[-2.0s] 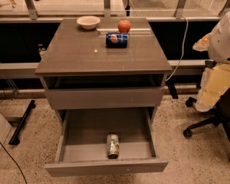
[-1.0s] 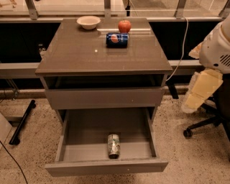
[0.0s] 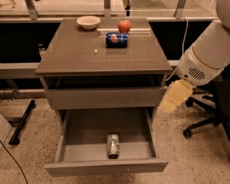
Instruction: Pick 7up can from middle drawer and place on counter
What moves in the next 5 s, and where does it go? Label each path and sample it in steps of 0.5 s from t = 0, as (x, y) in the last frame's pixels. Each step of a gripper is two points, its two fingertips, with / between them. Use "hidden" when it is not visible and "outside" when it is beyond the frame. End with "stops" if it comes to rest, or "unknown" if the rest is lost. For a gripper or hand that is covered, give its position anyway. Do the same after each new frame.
robot gripper with yellow fingers: (162, 114)/(184, 70) (151, 117)/(177, 77) (131, 125)/(159, 92) (113, 132)/(141, 104) (110, 132)/(139, 107) (105, 133)/(135, 112) (102, 133)/(131, 114) (102, 133)/(132, 118) (101, 134)/(131, 121) (99, 135)/(131, 128) (98, 136)/(131, 134)

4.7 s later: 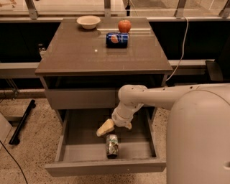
silver and green 7up can: (112, 146) (112, 146) (112, 146) (112, 146) (114, 146) (117, 145) (118, 138) (120, 130) (130, 118) (143, 98) (155, 71)
robot gripper with yellow fingers: (98, 135)/(130, 129) (98, 137)/(131, 136) (99, 138)/(132, 141) (101, 141)/(131, 146) (105, 144)/(127, 148) (109, 144)/(125, 146) (110, 136)/(125, 139) (112, 129)/(126, 130) (122, 116)/(134, 114) (134, 98)/(144, 93) (146, 73)/(153, 66)

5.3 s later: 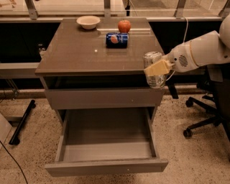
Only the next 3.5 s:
silver and green 7up can: (154, 70) (152, 63) (144, 48) (131, 32) (123, 30) (118, 34) (114, 46) (100, 45)
robot gripper with yellow fingers: (145, 73)/(152, 65) (143, 65)/(150, 57) (137, 51)/(143, 42) (123, 36)/(130, 27) (115, 32)/(121, 24) (110, 34)/(116, 25) (107, 40)/(112, 31) (104, 45)/(111, 32)

